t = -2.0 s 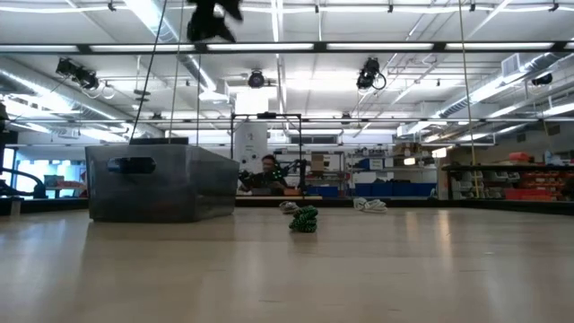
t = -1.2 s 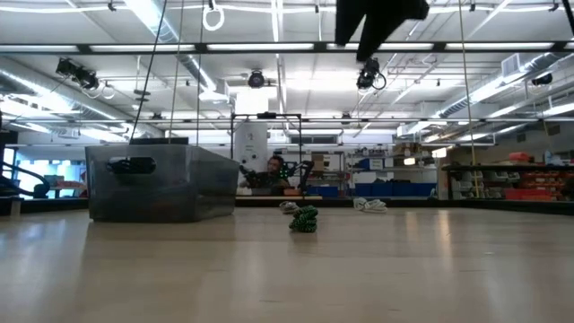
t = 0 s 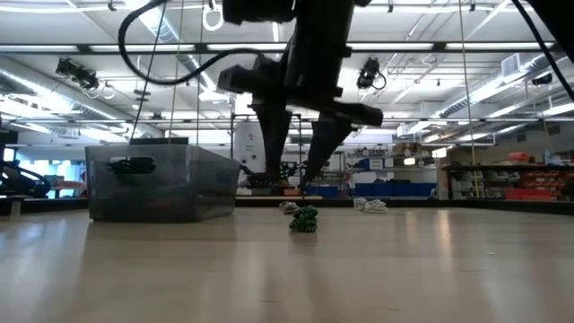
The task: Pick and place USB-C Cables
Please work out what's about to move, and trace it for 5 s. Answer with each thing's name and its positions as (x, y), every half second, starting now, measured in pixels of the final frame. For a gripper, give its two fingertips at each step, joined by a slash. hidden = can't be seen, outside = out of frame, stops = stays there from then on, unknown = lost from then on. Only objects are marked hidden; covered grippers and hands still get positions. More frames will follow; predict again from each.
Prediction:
green braided cable bundle: (304, 219) (304, 219) (305, 216) (255, 87) (208, 87) (185, 133) (188, 167) (186, 175) stops
translucent gray plastic bin: (161, 182) (161, 182) (161, 182) (161, 182) (161, 182) (161, 182) (169, 182) stops
robot's right gripper: (273, 177)/(309, 182) (282, 229)/(320, 228) (302, 226)/(306, 226) (264, 72)/(267, 74) (203, 66)/(205, 69) (187, 127)/(189, 129) (197, 150)/(199, 152) (225, 168)/(228, 170) (192, 135)/(213, 148) (168, 57)/(190, 87) (220, 100)/(236, 121)

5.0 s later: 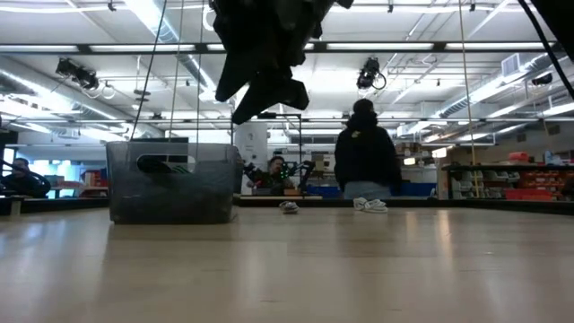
robot's left gripper: outside outside outside outside outside outside (229, 19)/(238, 4) (208, 87)/(213, 78) (209, 129)/(209, 133) (203, 148)/(201, 148) (242, 103)/(246, 95)
robot's right gripper: (220, 100)/(236, 121) (235, 102)/(236, 121) (282, 137)/(263, 139) (258, 139)/(241, 135) (260, 101)/(250, 112) outside outside outside outside outside outside

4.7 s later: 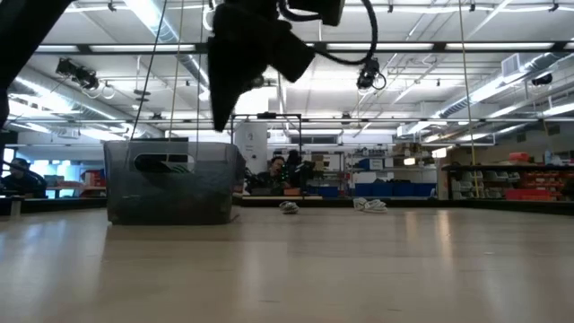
translucent gray plastic bin: (172, 183) (172, 183) (172, 183) (172, 183) (171, 183) (172, 182) (188, 179) (293, 142) (310, 139) (308, 146) (321, 164)
robot's left gripper: (214, 129)/(214, 127) (223, 114)/(224, 108) (220, 136)/(222, 131) (223, 138)/(225, 135) (162, 180)/(158, 183) (163, 187)/(162, 190) (192, 193)/(192, 193) (332, 110)/(332, 110) (317, 135)/(317, 135) (345, 131)/(347, 128) (362, 132)/(365, 128)

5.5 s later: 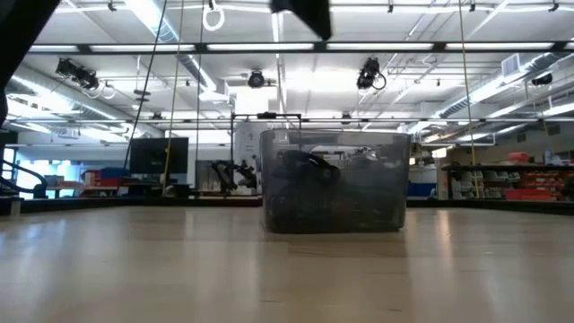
translucent gray plastic bin: (335, 181) (335, 181) (335, 181) (335, 181) (335, 181) (335, 181) (335, 181) (290, 179) (281, 180) (284, 181) (289, 180)
robot's left gripper: (328, 41)/(330, 40) outside outside stops
robot's right gripper: outside outside (352, 90)/(353, 93) (315, 124)/(316, 130) (330, 151)/(327, 154) (328, 161)/(325, 165) (326, 176)/(324, 179) (323, 179)/(323, 179) (339, 180)/(340, 180) (362, 178)/(363, 178) (383, 173)/(384, 173)

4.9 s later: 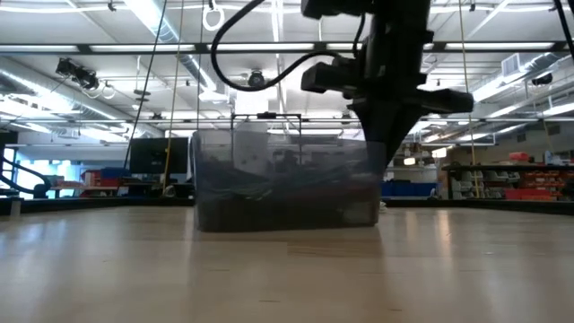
green braided cable bundle: (285, 187) (293, 183) (295, 180) (297, 184) stops
translucent gray plastic bin: (287, 180) (299, 180) (302, 175) (302, 180) stops
robot's right gripper: (375, 174)/(376, 174) (396, 167)/(400, 168) (388, 148)/(398, 149) (386, 149)/(396, 151) (376, 113)/(383, 114) (366, 135)/(371, 136) (377, 188)/(383, 189) (356, 182)/(360, 186) (365, 190)/(377, 197) (370, 191)/(384, 193) (367, 215)/(382, 216)

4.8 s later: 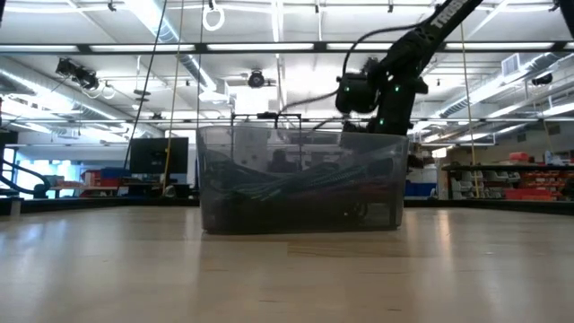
white cable bundle: hidden hidden hidden (359, 81) (362, 41) (347, 110) (334, 110) (310, 95) (296, 128) (293, 161) (291, 170)
robot's right gripper: (365, 198)/(380, 201) (370, 218)/(383, 218) (372, 204)/(373, 204) (373, 73)/(373, 75) (386, 25)/(385, 29) (379, 107)/(378, 110) (349, 114)/(348, 116) (365, 117)/(363, 118) (345, 136)/(342, 137) (347, 151)/(332, 157) (342, 145)/(324, 149)

